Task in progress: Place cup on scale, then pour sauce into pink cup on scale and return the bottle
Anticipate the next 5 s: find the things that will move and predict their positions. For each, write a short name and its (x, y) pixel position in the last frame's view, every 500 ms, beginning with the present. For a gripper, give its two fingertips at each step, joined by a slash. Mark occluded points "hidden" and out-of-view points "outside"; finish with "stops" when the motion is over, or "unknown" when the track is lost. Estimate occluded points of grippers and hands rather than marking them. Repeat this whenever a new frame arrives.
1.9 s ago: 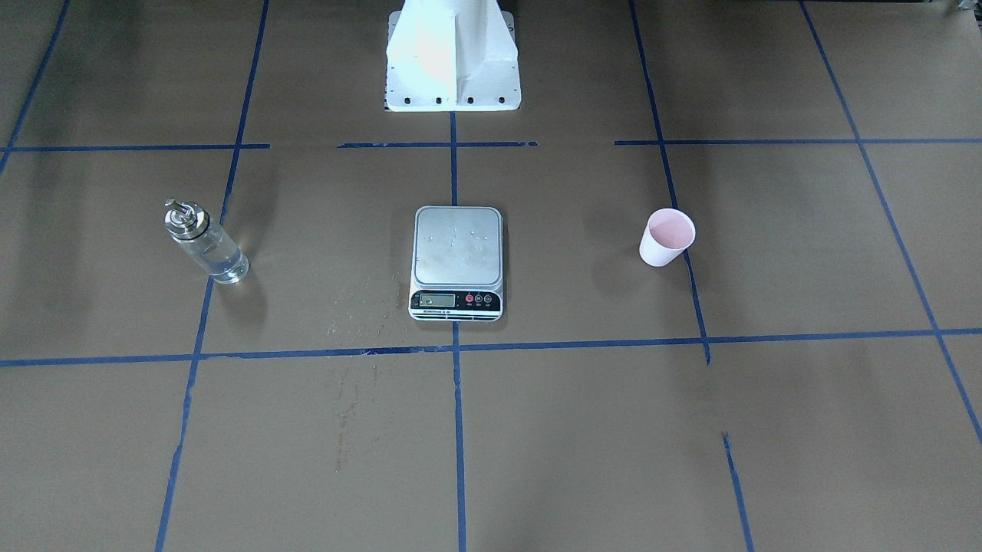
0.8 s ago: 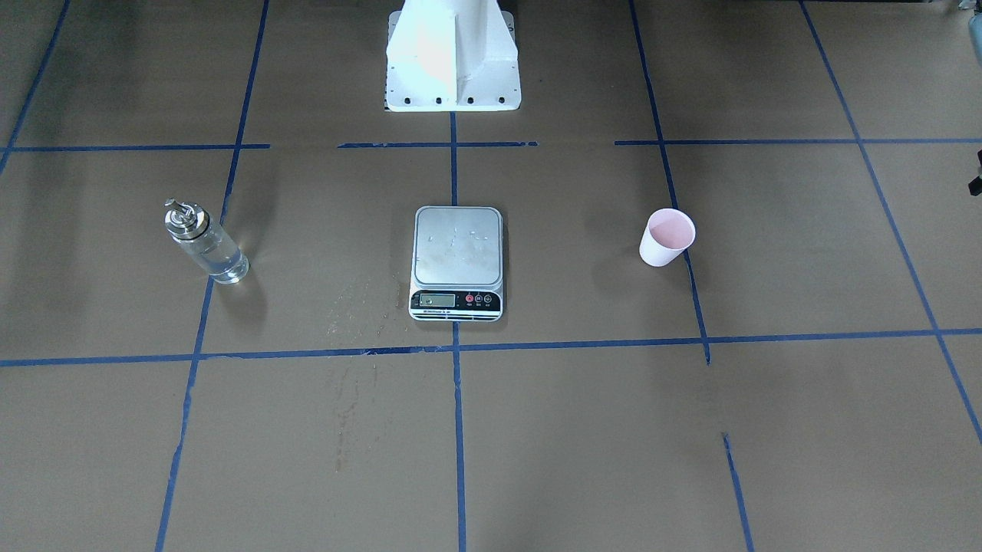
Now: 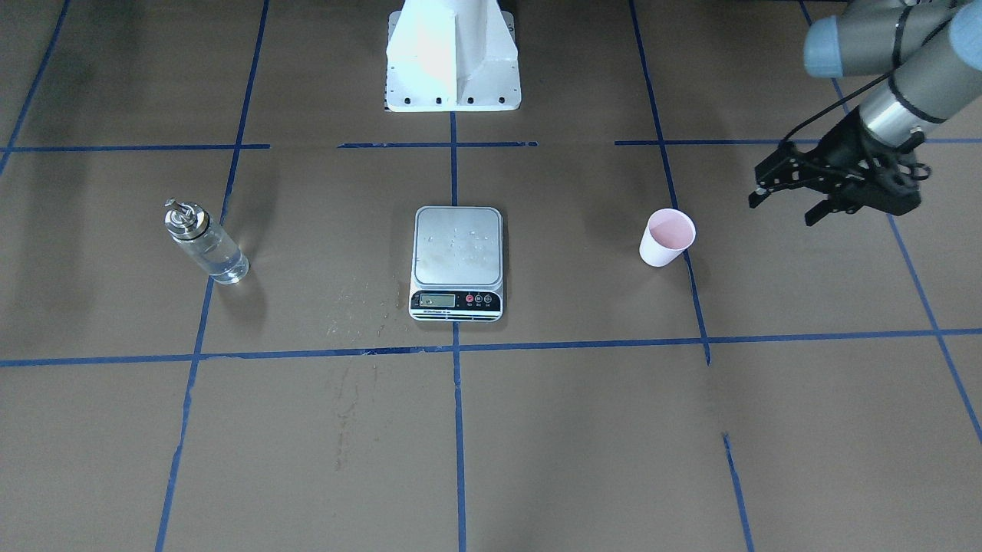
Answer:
pink cup: (666, 238) (666, 238) (666, 238) (666, 238) (666, 238) (624, 232) (575, 225) (533, 222) (502, 227) (472, 232) (451, 234)
robot's left gripper: (808, 222)/(755, 204) (730, 227)/(679, 213) (714, 231)/(665, 218) (713, 235)/(664, 224) (708, 243)/(666, 235) (675, 234)/(672, 234) (601, 221)/(599, 221) (493, 222)/(491, 222) (472, 226)/(470, 226) (474, 227)/(472, 227) (482, 219)/(465, 221)
robot's right gripper: outside outside outside outside outside outside outside outside outside outside (10, 199)/outside

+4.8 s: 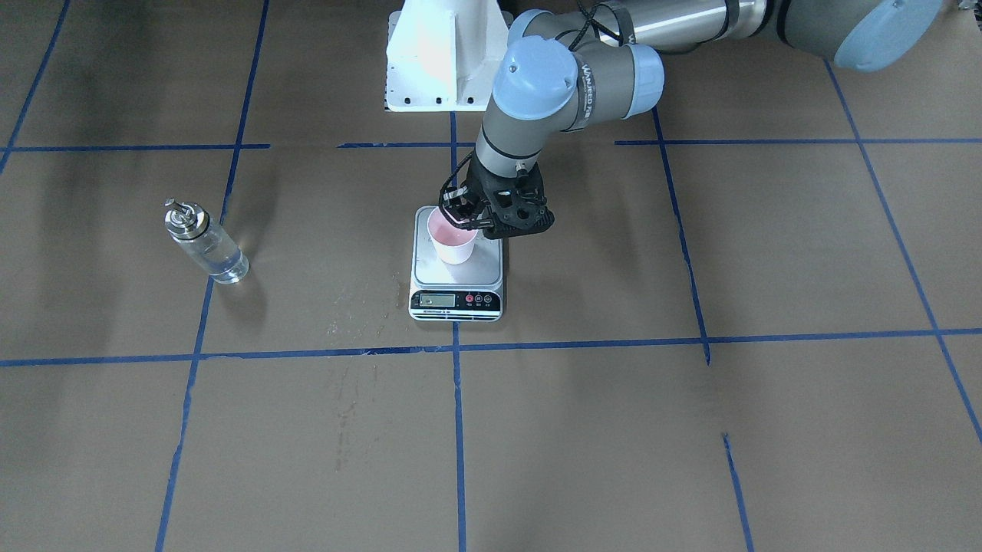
robot's left gripper: (479, 224)/(470, 225) (489, 209)/(469, 210) (498, 209)/(478, 211) (503, 214)/(484, 215) (513, 221)/(494, 222) (546, 224)/(526, 225) (561, 225)/(542, 226) (571, 224)/(552, 225) (578, 223)/(557, 224) (621, 216)/(583, 215) (636, 212)/(580, 210)
robot's right gripper: outside (65, 206)/(7, 231) (147, 169)/(89, 192) (220, 158)/(166, 174) (247, 178)/(191, 187) (233, 195)/(176, 199) (224, 205)/(165, 208) (224, 212)/(166, 216) (239, 219)/(180, 223) stops

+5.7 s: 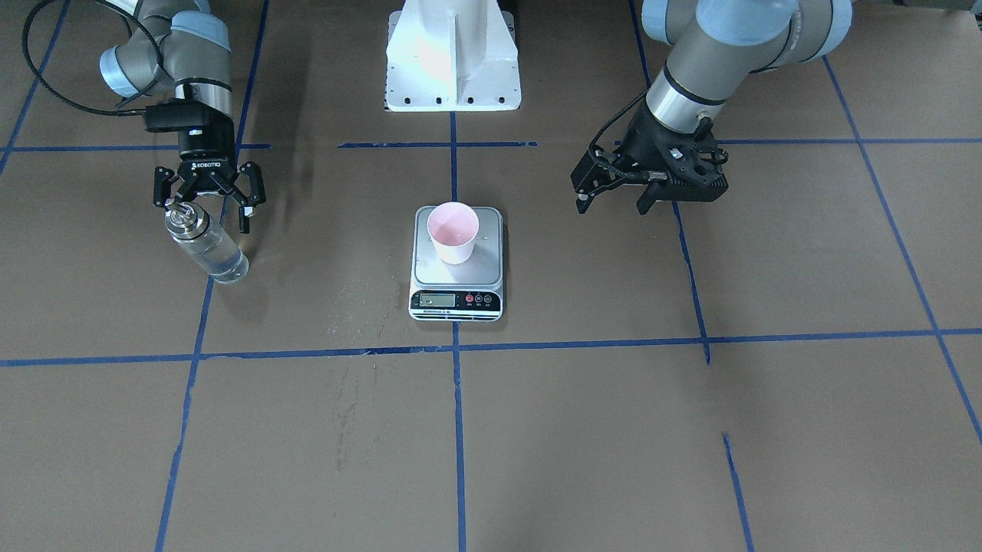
clear glass bottle with metal spout: (209, 245) (209, 245) (209, 245) (209, 245) (210, 244) (220, 234) (240, 226) (272, 226) (304, 227) (326, 230) (334, 234)
robot's left gripper: (636, 211)/(581, 209) (638, 208)/(582, 206) (639, 208)/(583, 206) (640, 208)/(584, 207) (640, 208)/(585, 207) (641, 207)/(585, 206) (643, 207)/(587, 206) (646, 208)/(590, 207) (652, 205)/(596, 205) stops
robot's right gripper: (244, 234)/(185, 238) (238, 241)/(179, 244) (239, 255)/(179, 257) (242, 262)/(182, 264) (234, 269)/(187, 270) (239, 259)/(196, 263) (269, 248)/(225, 255) (311, 248)/(267, 254) (347, 255)/(302, 256) (348, 265)/(310, 257) (342, 261)/(321, 250)

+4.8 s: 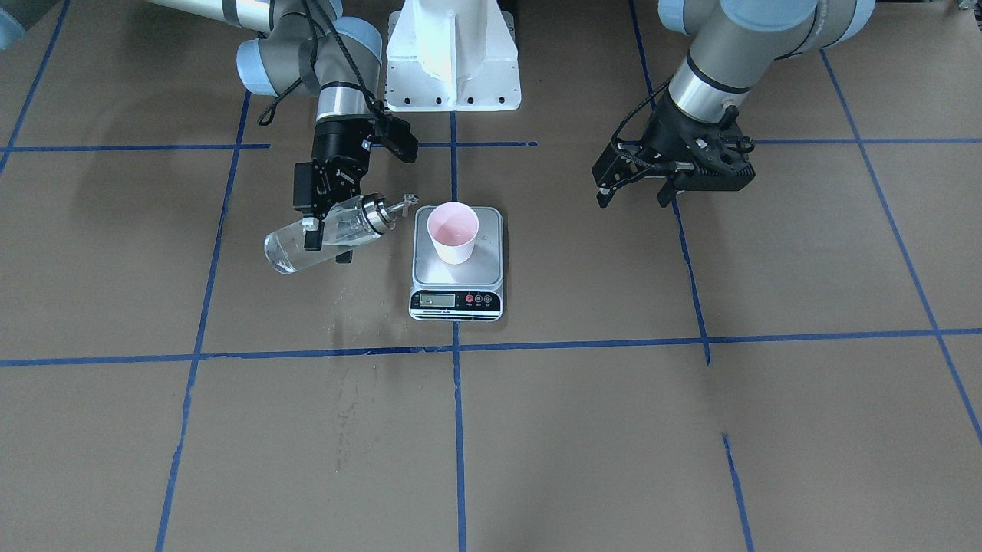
clear glass bottle with metal spout: (331, 235) (339, 233) (347, 232) (353, 227) (354, 224) (354, 223) (354, 227) (351, 215) (329, 209) (262, 224) (232, 246)
robot's right gripper: (343, 263)/(316, 252) (343, 259)/(329, 246) (344, 260)/(340, 245) (348, 259)/(353, 242) (346, 255)/(357, 237) (351, 256)/(351, 237) (366, 260)/(345, 244) (387, 248)/(348, 241) (353, 239)/(306, 236) (282, 254)/(236, 252) (255, 272)/(212, 270)

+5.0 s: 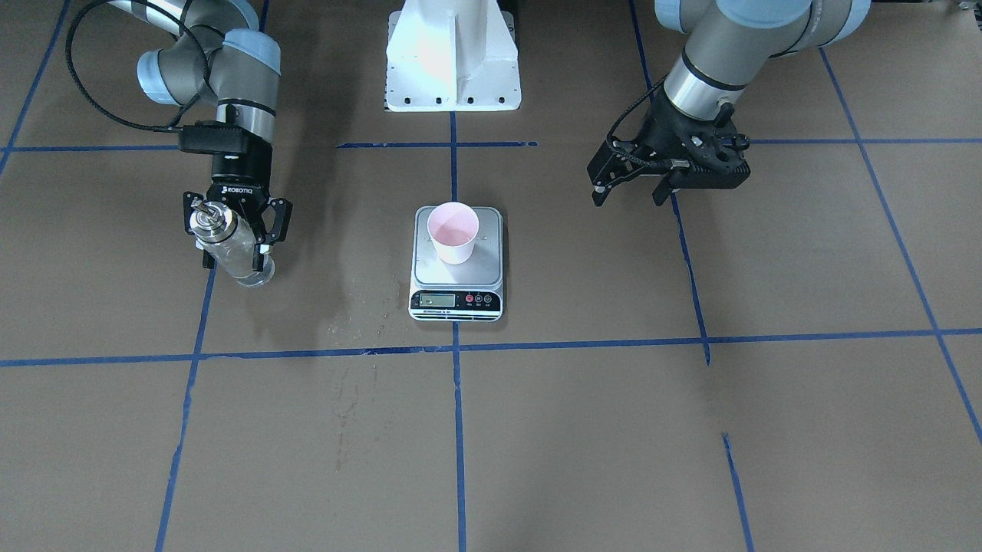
clear glass bottle with metal spout: (233, 245) (215, 252) (198, 259) stops
robot's left gripper: (653, 202)/(597, 202) (654, 201)/(598, 200) (654, 201)/(598, 200) (654, 201)/(599, 200) (655, 201)/(599, 201) (655, 201)/(599, 201) (655, 201)/(599, 201) (656, 201)/(600, 201) (657, 201)/(602, 201) (684, 205)/(629, 205) (767, 232)/(707, 228)
robot's right gripper: (256, 272)/(213, 269) (230, 277)/(188, 274) (217, 285)/(177, 283) (214, 286)/(173, 284) (213, 286)/(172, 283) (228, 277)/(171, 274) (229, 257)/(172, 256) (224, 233)/(168, 235) (170, 213)/(117, 219) (130, 222)/(74, 229) (69, 259)/(6, 266)

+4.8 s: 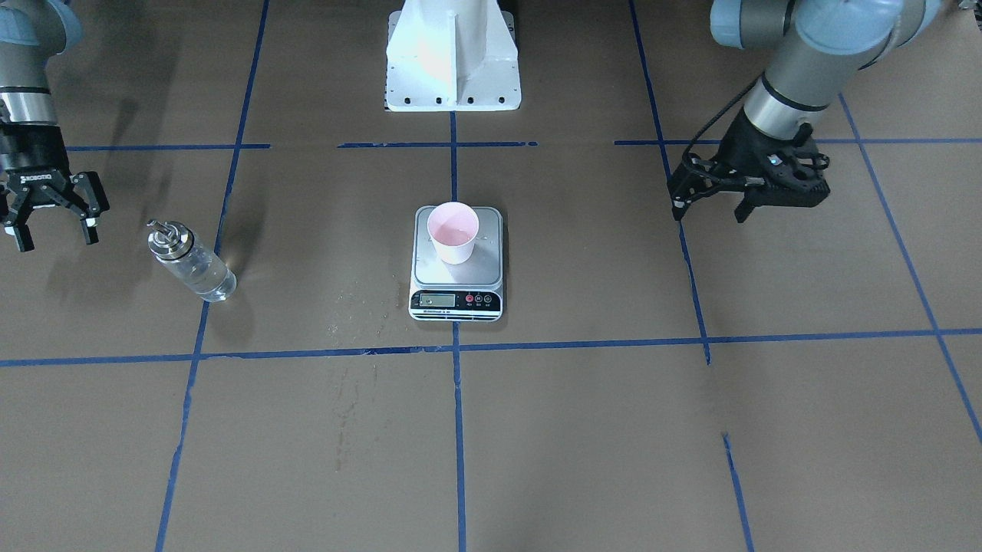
robot's left gripper: (729, 218)/(672, 215) (848, 255)/(782, 249) (971, 269)/(903, 259) outside outside outside outside outside outside stops
robot's right gripper: (93, 244)/(33, 251) (2, 290)/outside outside outside outside outside outside outside outside outside outside

